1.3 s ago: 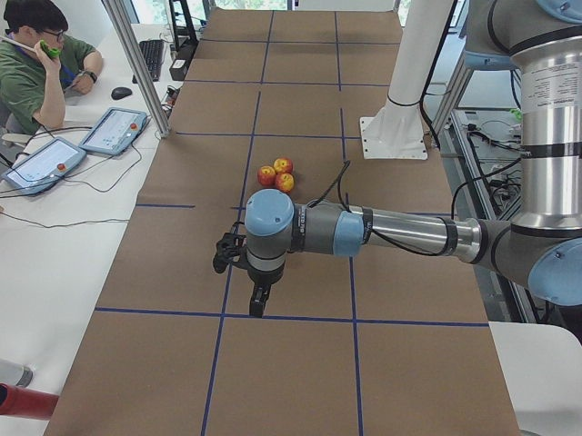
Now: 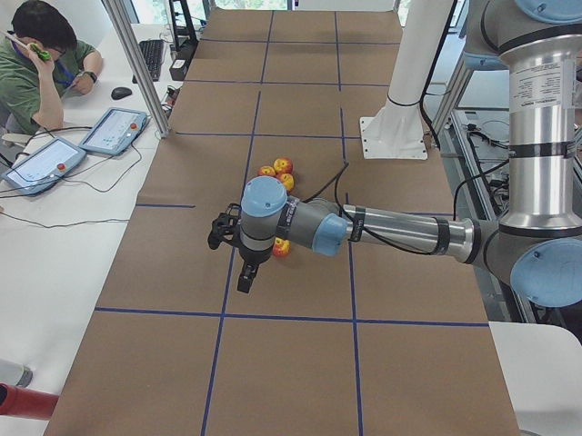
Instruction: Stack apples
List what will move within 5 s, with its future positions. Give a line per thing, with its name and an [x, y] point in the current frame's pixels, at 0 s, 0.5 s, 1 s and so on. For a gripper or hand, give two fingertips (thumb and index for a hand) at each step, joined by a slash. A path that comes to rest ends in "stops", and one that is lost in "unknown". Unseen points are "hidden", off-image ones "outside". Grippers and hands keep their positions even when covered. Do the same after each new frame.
red-yellow apple: [279, 245] [279, 245] [279, 245] [279, 245] [279, 245] [279, 245] [279, 245] [279, 244] [277, 231] [274, 206] [271, 181]
gripper: [243, 292]/[246, 281] [251, 279]/[254, 267] [259, 266]/[262, 253] [268, 254]/[270, 240] [272, 256]/[274, 241] [275, 257]/[277, 242] [277, 258]/[279, 243] [278, 256]/[279, 242] [277, 242]/[278, 229] [275, 216]/[276, 204] [274, 190]/[275, 179]
hand on the left: [31, 49]/[21, 43] [32, 49]/[24, 44] [34, 50]/[26, 45] [36, 50]/[29, 45] [42, 48]/[38, 43] stops

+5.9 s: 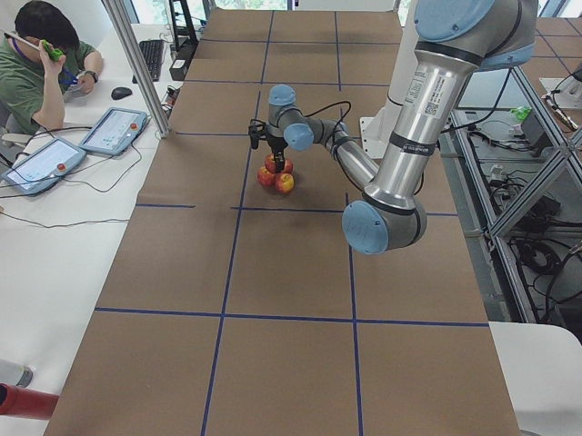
gripper: [279, 172]/[279, 162] [281, 172]/[281, 162] [282, 173]/[283, 163] [283, 173]/[283, 163] [278, 172]/[279, 161] [264, 182]/[266, 170] [240, 209]/[243, 196] [253, 256]/[256, 243] [277, 308]/[279, 295] [278, 319]/[280, 307] [277, 326]/[279, 314]
hand on the left: [45, 46]/[41, 41] [45, 46]/[41, 41] [45, 46]/[41, 41] [45, 46]/[41, 41] [45, 46]/[41, 41] [48, 48]/[44, 42] [55, 51]/[50, 46] [59, 54]/[54, 49] stops

